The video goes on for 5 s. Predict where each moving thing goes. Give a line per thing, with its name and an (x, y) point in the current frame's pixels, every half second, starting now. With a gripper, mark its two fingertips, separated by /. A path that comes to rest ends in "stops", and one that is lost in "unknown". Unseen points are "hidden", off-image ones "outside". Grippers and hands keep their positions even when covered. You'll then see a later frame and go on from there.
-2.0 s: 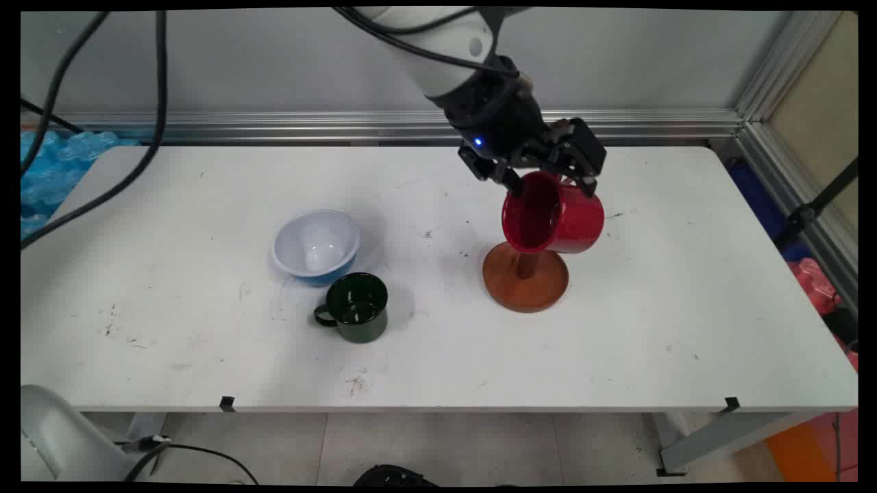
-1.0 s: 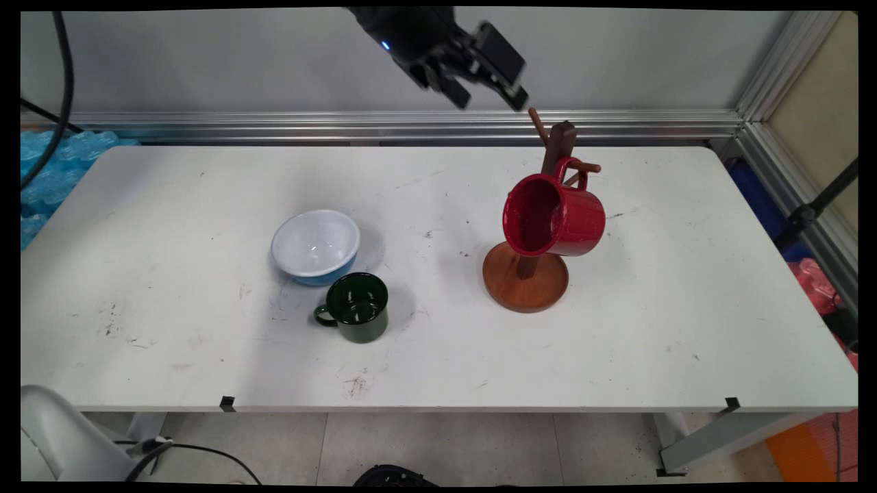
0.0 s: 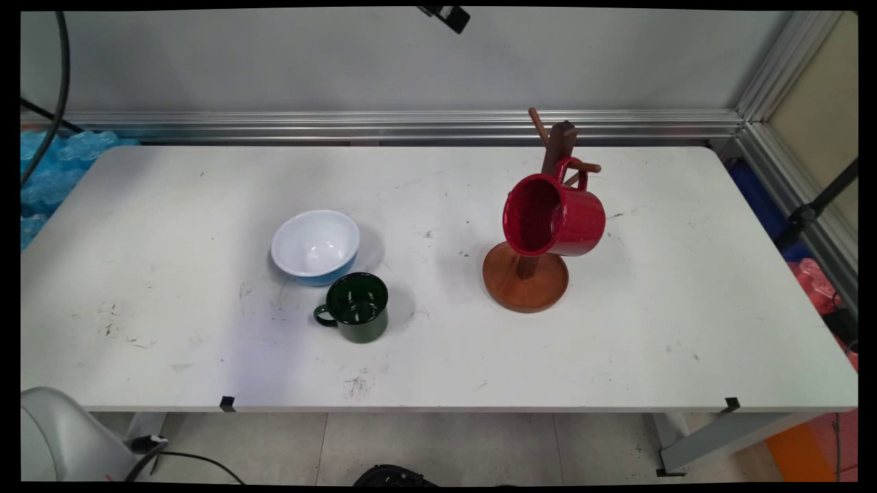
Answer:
black robot gripper: (459, 29)/(429, 14) (454, 23)/(433, 6) (465, 45)/(440, 27) (502, 114)/(475, 95) (550, 191)/(520, 168) (593, 249)/(556, 217) (609, 277)/(572, 241) (605, 278)/(570, 244) (594, 263)/(570, 240) (584, 256)/(568, 240) (587, 249)/(576, 237)

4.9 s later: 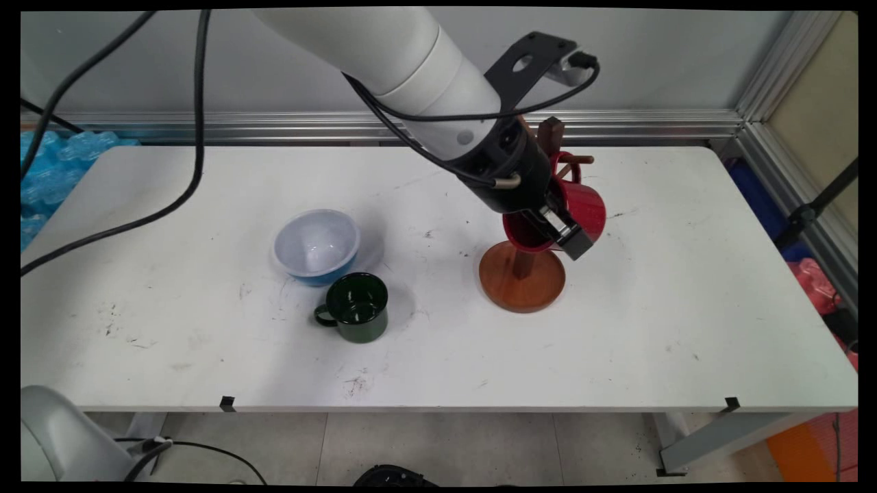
red mug: (555, 207) (571, 205) (588, 200) (601, 202) (550, 214) (453, 174) (384, 141) (364, 131) (355, 145) (353, 166) (351, 183)
black robot gripper: (581, 251)/(570, 238) (603, 246)/(590, 234) (621, 241)/(608, 229) (634, 244)/(622, 232) (571, 251)/(562, 238) (462, 208)/(456, 196) (383, 172)/(380, 162) (357, 160)/(356, 151) (345, 173)/(345, 163) (344, 190)/(344, 179) (338, 205)/(340, 192)

